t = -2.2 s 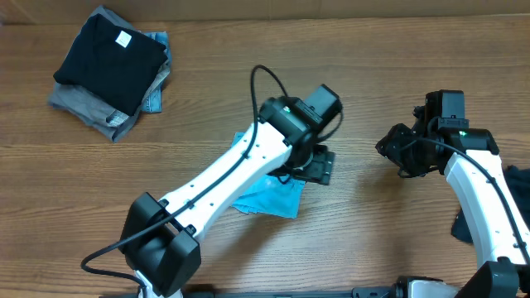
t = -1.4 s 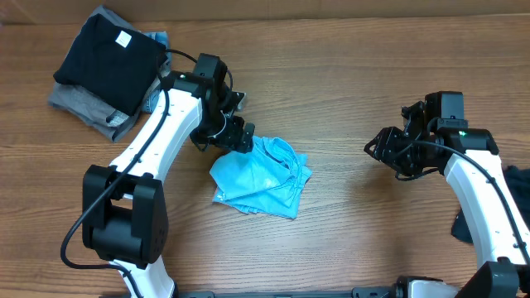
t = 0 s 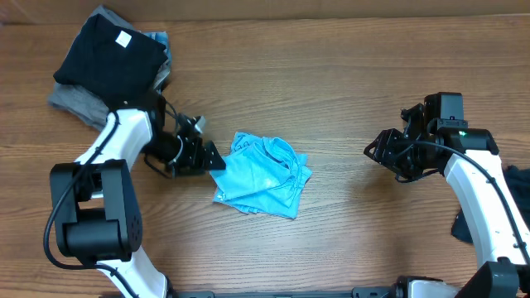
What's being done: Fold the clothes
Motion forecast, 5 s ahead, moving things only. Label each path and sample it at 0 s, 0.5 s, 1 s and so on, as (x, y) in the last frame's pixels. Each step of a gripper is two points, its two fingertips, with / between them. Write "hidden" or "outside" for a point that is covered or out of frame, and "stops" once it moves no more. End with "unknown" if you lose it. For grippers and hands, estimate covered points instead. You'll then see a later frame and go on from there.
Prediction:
robot's left gripper: (205, 171)/(225, 166) (231, 168)/(234, 166) (279, 208)/(284, 209) (262, 175)/(285, 181) (249, 158)/(274, 162) (285, 181)/(285, 181) (257, 149)/(271, 153) (255, 152)/(268, 155) (282, 163)/(285, 164) (302, 187)/(309, 189) (283, 172)/(304, 177)
robot's right gripper: (365, 152)/(380, 161) (365, 152)/(380, 161) (365, 151)/(380, 160) (364, 151)/(381, 160) (364, 150)/(381, 160) (364, 151)/(381, 160) (364, 151)/(381, 160) (364, 152)/(381, 161) (364, 152)/(381, 161) (365, 150)/(383, 160) (340, 158)/(359, 162)

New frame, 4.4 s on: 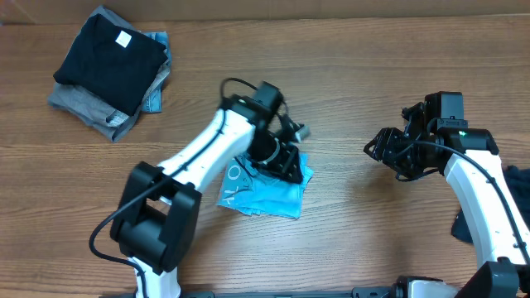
robot's left gripper: (297, 181)/(303, 182) (290, 192)/(309, 197) (216, 135)/(244, 136) (217, 169)/(238, 168) (223, 188)/(242, 186) (219, 190)/(239, 188) stops
robot's right gripper: (365, 150)/(382, 160) (355, 152)/(374, 160) (301, 188)/(320, 185) (297, 193)/(310, 191) (308, 216)/(328, 214) (295, 167)/(308, 165) (279, 153)/(292, 152) (270, 155)/(284, 153) (277, 152)/(289, 150) (299, 156)/(300, 156) (324, 137)/(352, 138)

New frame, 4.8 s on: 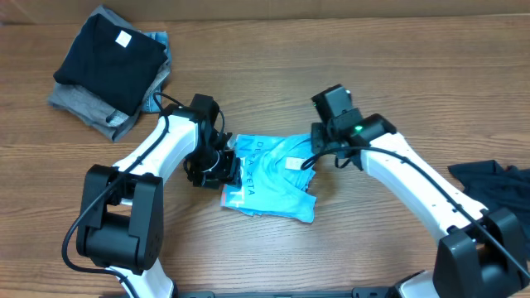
light blue printed T-shirt: (271, 176) (271, 177) (274, 177) (285, 178) (285, 178) (286, 179) (289, 183) (293, 187) (297, 192) (301, 197) (271, 170)
robot's left gripper: (219, 187)/(240, 186) (218, 187)/(241, 185) (219, 186)/(237, 185) (226, 192)/(237, 192) (228, 193)/(240, 193) (228, 169)/(246, 167) (224, 170)/(246, 167) (229, 169)/(255, 165) (243, 176)/(276, 169) (292, 183)/(312, 172) (293, 187)/(299, 183)
robot's right gripper: (327, 139)/(328, 139) (310, 156)/(327, 155) (301, 180)/(304, 180) (325, 177)/(344, 176) (296, 179)/(309, 175) (292, 180)/(296, 179) (310, 210)/(322, 207) (309, 176)/(312, 175) (311, 196)/(314, 196) (311, 196)/(313, 197) (321, 200)/(324, 201)

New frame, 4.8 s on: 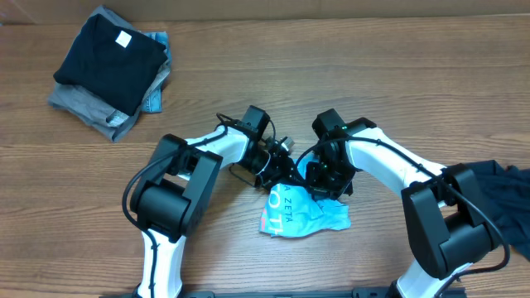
light blue printed T-shirt: (304, 200) (221, 124) (138, 48) (132, 49) (119, 52) stops
robot's left gripper: (299, 190)/(305, 186) (261, 160)/(266, 156) (114, 1)/outside (116, 51)/(118, 36) (50, 83)/(45, 47) (49, 86)/(76, 62) (93, 180)/(157, 187) (88, 199)/(155, 205) stops
robot's right gripper: (313, 199)/(313, 199) (328, 157)/(341, 160) (331, 148)/(346, 151) (330, 148)/(345, 151) (331, 153)/(345, 156) (336, 135)/(356, 137) (407, 133)/(467, 113) (407, 174)/(464, 155) (403, 120)/(464, 109) (357, 177)/(400, 162) (353, 180)/(393, 166)

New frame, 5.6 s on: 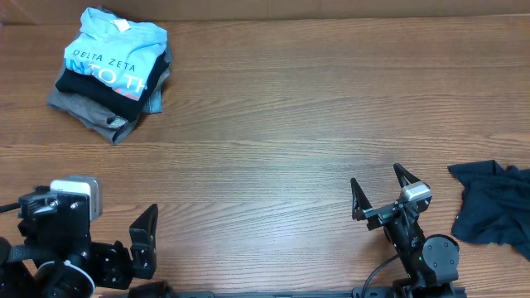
robot's left gripper: (86, 199)/(153, 203) (111, 134)/(173, 152) (149, 166)/(196, 181) (158, 171)/(201, 184) stops

